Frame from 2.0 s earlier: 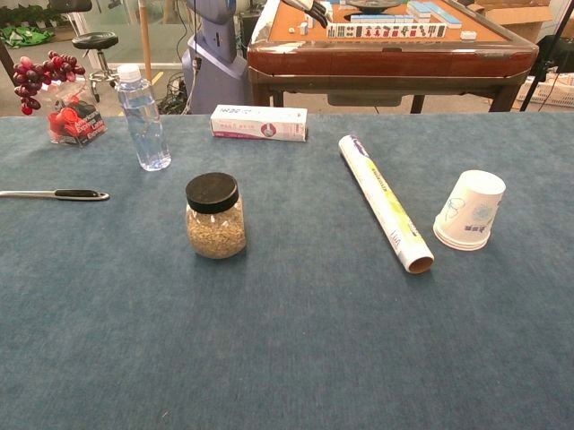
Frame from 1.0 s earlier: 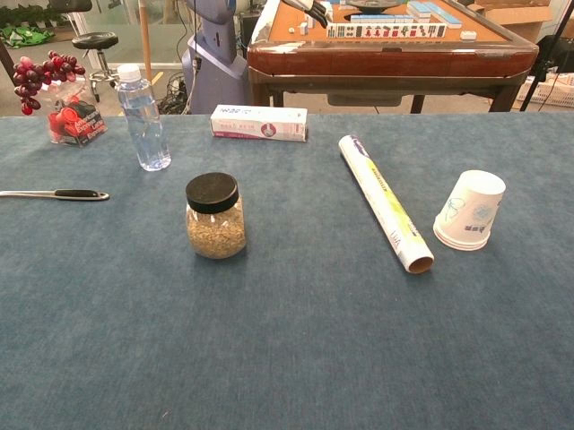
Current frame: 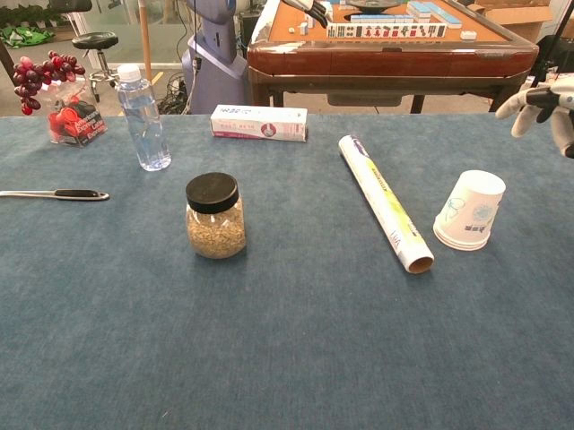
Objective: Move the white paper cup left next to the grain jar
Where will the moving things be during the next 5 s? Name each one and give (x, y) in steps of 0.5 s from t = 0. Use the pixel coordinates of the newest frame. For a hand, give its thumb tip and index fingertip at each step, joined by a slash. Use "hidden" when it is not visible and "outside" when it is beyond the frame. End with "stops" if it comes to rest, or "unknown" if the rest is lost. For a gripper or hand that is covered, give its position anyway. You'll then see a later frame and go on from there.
white paper cup: (469, 211) (469, 211) (470, 213) (474, 215) (490, 228) (519, 246) (538, 261) (552, 273) (569, 283) stops
white five-fingered robot hand: (556, 116)/(497, 116) (503, 136)/(451, 138) (477, 147)/(426, 150) (479, 160)/(428, 164) (488, 168)/(434, 175) (503, 179)/(446, 187) (512, 192)/(451, 198) (527, 201)/(460, 202) (555, 208)/(481, 195) (572, 189)/(511, 137) outside

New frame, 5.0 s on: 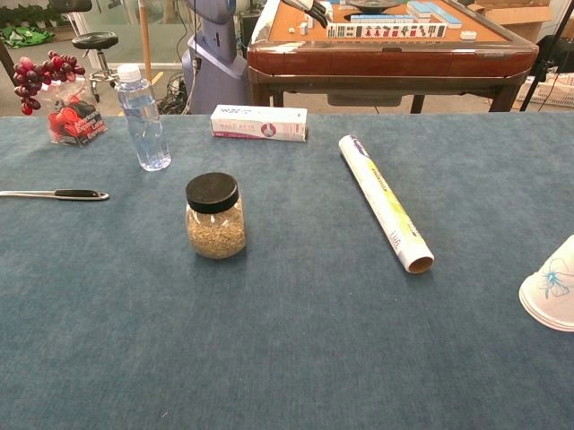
white paper cup: (569, 283) (569, 283) (553, 284) (527, 289) (490, 298) (450, 309) (437, 314) (437, 314) (437, 314) (406, 291) (383, 267)
white five-fingered robot hand: outside (572, 264)/(561, 160) (572, 277)/(520, 173) (566, 287)/(483, 185) (523, 293)/(439, 196) (473, 295)/(394, 202) (464, 280)/(393, 185) (506, 312)/(413, 205) (461, 340)/(367, 236) (419, 318)/(337, 218) (388, 295)/(313, 199)

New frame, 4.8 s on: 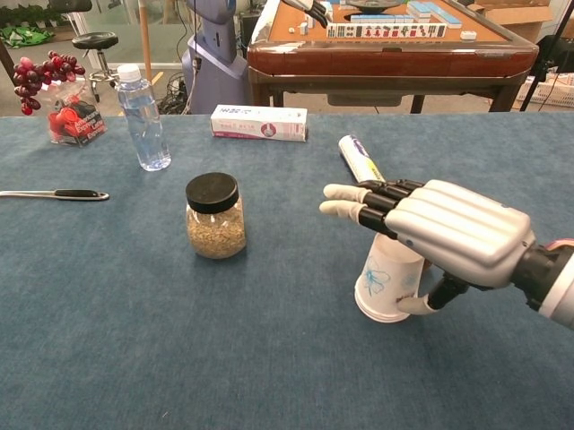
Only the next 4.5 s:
white paper cup: (389, 277) (373, 253) (362, 235) (359, 229) (359, 229) (349, 226) (326, 218) (311, 210) stops
white five-fingered robot hand: (397, 305)/(319, 207) (373, 280)/(303, 188) (357, 258)/(288, 176) (376, 245)/(308, 161) (389, 244)/(324, 158) (374, 245)/(313, 163) (346, 238)/(289, 158) (332, 230)/(279, 149) (402, 221)/(338, 132) (536, 207)/(459, 107)

